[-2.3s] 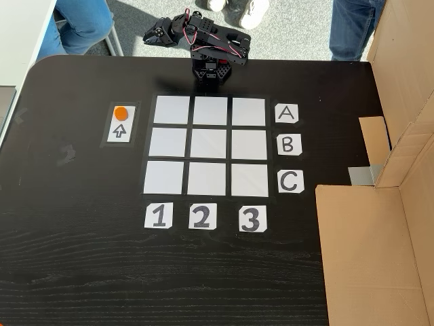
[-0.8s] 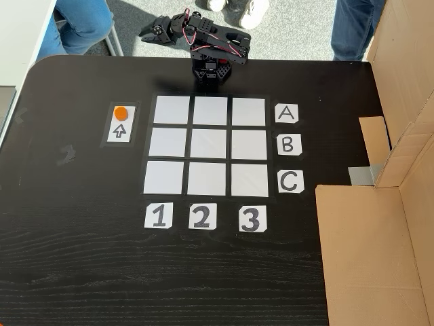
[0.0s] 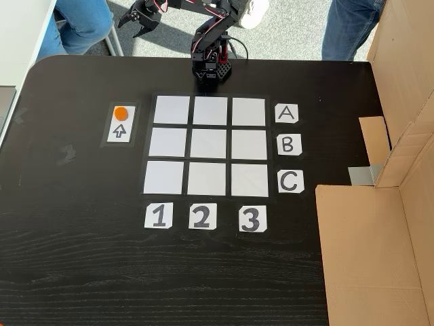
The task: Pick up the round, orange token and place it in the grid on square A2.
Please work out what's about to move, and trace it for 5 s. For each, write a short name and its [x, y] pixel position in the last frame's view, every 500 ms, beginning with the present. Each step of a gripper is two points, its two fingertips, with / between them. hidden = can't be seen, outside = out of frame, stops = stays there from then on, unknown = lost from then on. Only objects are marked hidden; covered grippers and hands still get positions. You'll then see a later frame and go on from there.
round orange token: [121, 113] [121, 113] [121, 113] [121, 113] [121, 113] [121, 113] [121, 113] [124, 111] [117, 98] [127, 85] [152, 85]
gripper: [131, 37]/[121, 31] [124, 37]/[104, 29] [120, 57]/[97, 57] [121, 78]/[98, 84] [125, 94]/[105, 105] [130, 104]/[111, 118] [131, 110]/[113, 124] [130, 112]/[124, 117] [120, 101]/[114, 104] [127, 82]/[123, 87] [156, 86]/[157, 91]

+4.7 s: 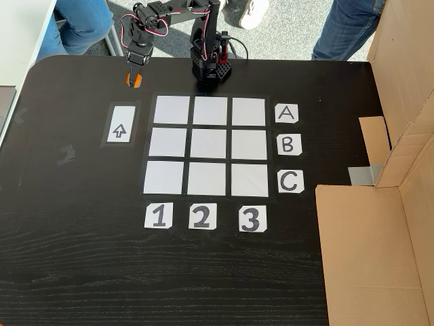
round orange token: [134, 80] [165, 88] [201, 94] [210, 100] [214, 103] [210, 103] stops
gripper: [136, 81]/[133, 85] [165, 89]/[168, 94] [198, 96]/[204, 99] [211, 100]/[218, 103] [211, 103]/[218, 106] [207, 103]/[214, 106] [206, 103]/[221, 111] [204, 102]/[225, 114] [182, 101]/[198, 115] [117, 45]/[114, 39] outside

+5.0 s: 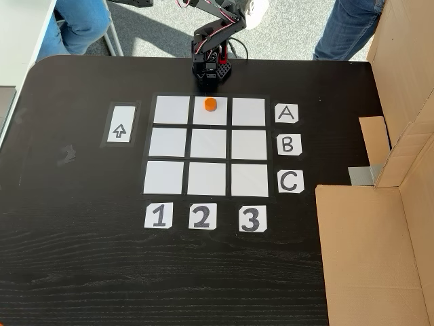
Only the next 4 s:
gripper: outside [130, 29]/[130, 29] [138, 38]/[138, 37] stops

